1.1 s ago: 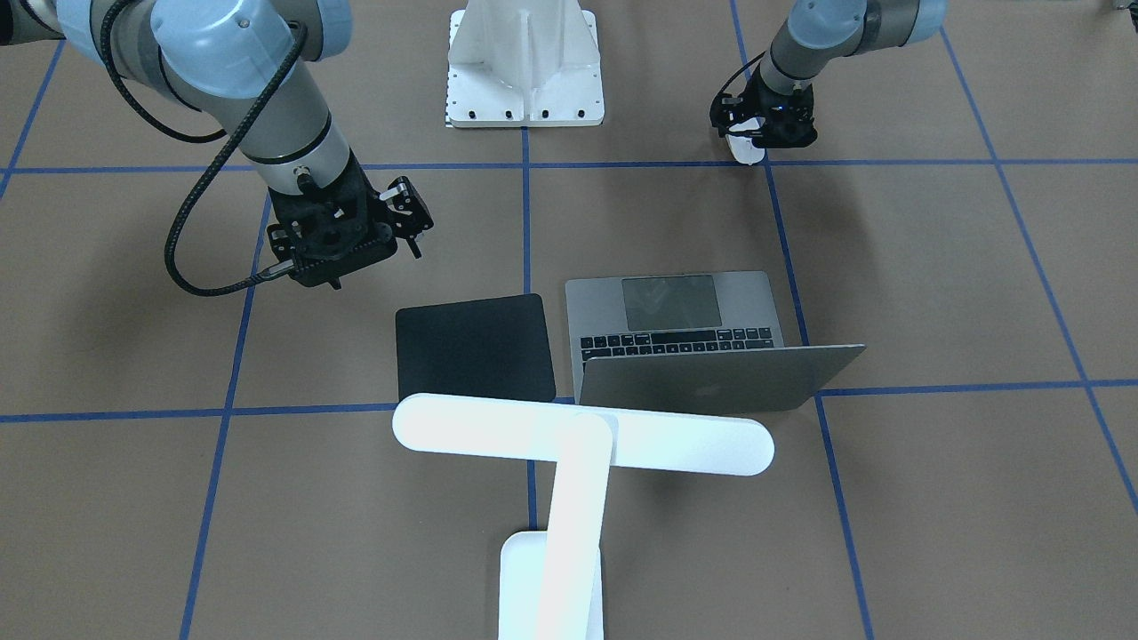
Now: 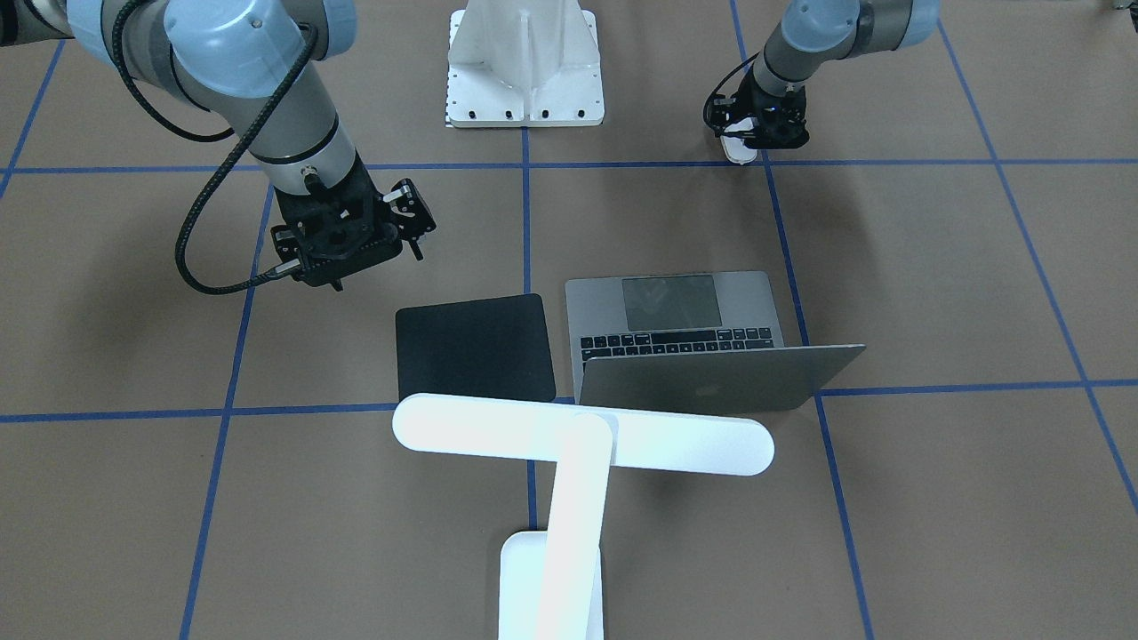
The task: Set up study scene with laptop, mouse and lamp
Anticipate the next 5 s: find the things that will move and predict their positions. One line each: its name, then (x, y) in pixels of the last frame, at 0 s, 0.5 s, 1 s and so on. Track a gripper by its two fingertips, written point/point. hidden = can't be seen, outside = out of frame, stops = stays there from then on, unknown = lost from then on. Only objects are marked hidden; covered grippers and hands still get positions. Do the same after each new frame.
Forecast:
white computer mouse: (740, 142) (731, 145) (721, 149) (704, 159) (666, 187) (622, 213) (568, 237) (543, 265) (517, 293) (500, 316) (501, 327)
robot's left gripper: (752, 131)/(720, 131) (749, 126)/(716, 126) (746, 129)/(712, 126) (717, 153)/(681, 147) (696, 177)/(656, 167) (640, 214)/(600, 203) (579, 239)/(537, 229) (537, 265)/(495, 257) (526, 294)/(483, 287) (522, 312)/(479, 306) (522, 328)/(479, 322)
robot's right gripper: (414, 257)/(341, 285) (413, 256)/(341, 284) (408, 258)/(336, 286) (398, 262)/(327, 288) (387, 266)/(315, 291) (370, 270)/(296, 294) (355, 274)/(281, 296) (346, 277)/(271, 298) stops

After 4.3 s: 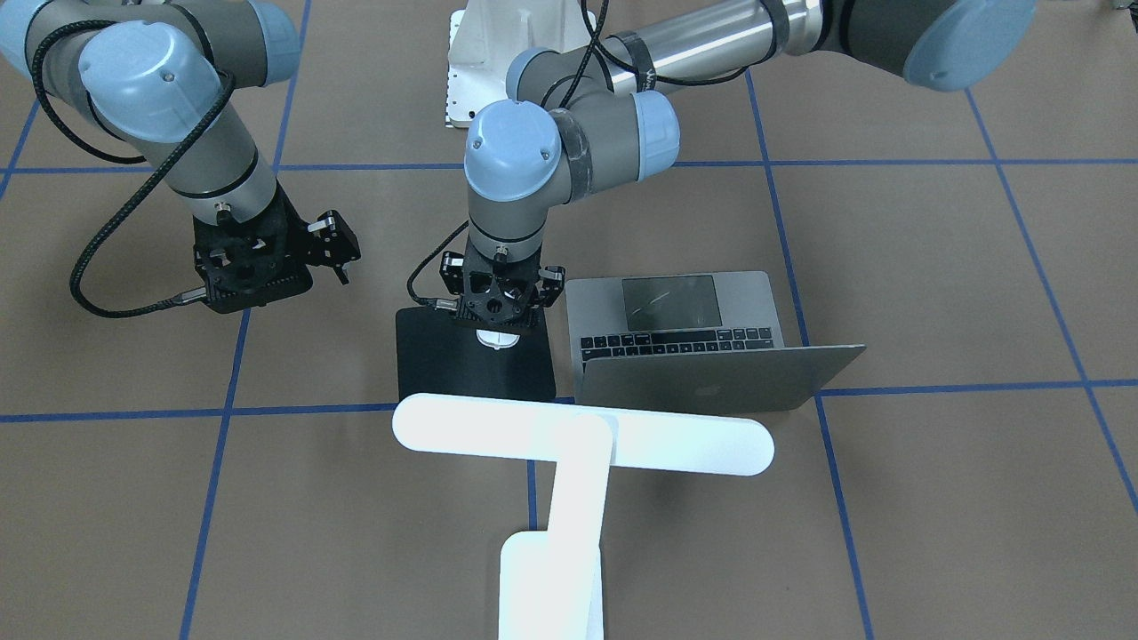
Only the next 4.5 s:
white computer mouse: (500, 313) (500, 324) (501, 335) (501, 344) (500, 351) stops
robot's left gripper: (524, 308)/(481, 302) (520, 323)/(477, 317) (525, 332)/(483, 327) (528, 336)/(484, 331) (532, 336)/(476, 329) (546, 320)/(485, 311) (606, 245)/(542, 231) (756, 234)/(686, 211) (959, 259)/(882, 231) outside/(1092, 276)
robot's right gripper: (340, 279)/(265, 299) (339, 279)/(264, 299) (338, 279)/(263, 299) (338, 279)/(263, 299) (337, 280)/(262, 300) (332, 282)/(256, 302) (303, 293)/(223, 312) (115, 319)/(22, 333) outside outside

